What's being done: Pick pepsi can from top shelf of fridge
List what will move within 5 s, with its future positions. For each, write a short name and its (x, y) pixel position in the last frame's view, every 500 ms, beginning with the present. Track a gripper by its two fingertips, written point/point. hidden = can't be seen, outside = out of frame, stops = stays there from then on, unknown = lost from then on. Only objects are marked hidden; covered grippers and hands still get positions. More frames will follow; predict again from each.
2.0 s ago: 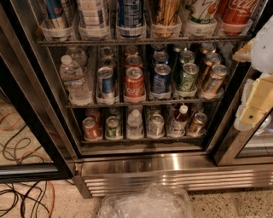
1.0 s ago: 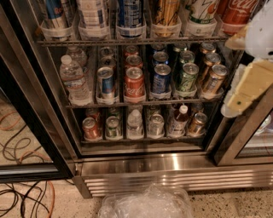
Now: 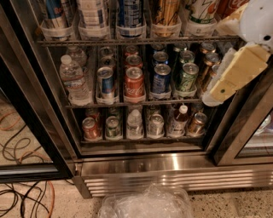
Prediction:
robot gripper with yellow fingers: (206, 103)/(217, 29) (167, 103)/(186, 20) (128, 104)/(155, 12) (95, 109)/(131, 14) (77, 125)/(119, 37) (59, 140)/(106, 61) (54, 150)/(111, 77) (58, 146)/(117, 78) (73, 136)/(138, 79) (88, 126)/(159, 80) (96, 113)/(171, 75)

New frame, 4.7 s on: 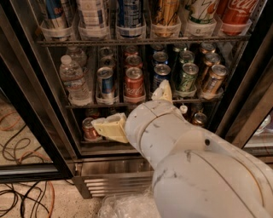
robot gripper with yellow fingers: (93, 123)/(165, 81) (98, 108)/(174, 72) (104, 94)/(182, 62) (99, 77)/(176, 49) (96, 75)/(174, 46) (89, 62)/(166, 34) (82, 49)/(157, 21) (78, 38)/(147, 13) (82, 28)/(135, 11) (90, 24)/(141, 7) (97, 20)/(148, 4)

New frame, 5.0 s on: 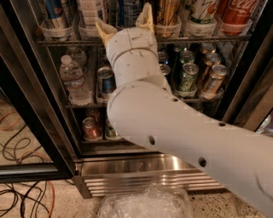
blue Pepsi can: (130, 15) (130, 15) (130, 15) (130, 15) (129, 14) (129, 14) (127, 12) (126, 10) (125, 9) (123, 7) (119, 8)
robot gripper with yellow fingers: (97, 20)/(148, 4) (99, 14)/(145, 2) (102, 9)/(142, 0) (104, 8)/(143, 0) (107, 7)/(144, 0) (110, 5)/(144, 0) (109, 2)/(141, 0) (109, 0)/(139, 0) (108, 0)/(138, 0) (106, 0)/(136, 0) (101, 0)/(131, 0)

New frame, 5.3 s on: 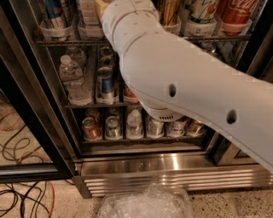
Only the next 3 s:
blue Pepsi can: (115, 9) (106, 15) (94, 22) (88, 24) (74, 34) (60, 50) (55, 72)
robot gripper with yellow fingers: (96, 0)/(126, 0) (86, 3)/(115, 1) (70, 10)/(99, 4) (64, 13)/(93, 7) (47, 26)/(78, 17) (30, 43)/(62, 32) (20, 64)/(54, 49)

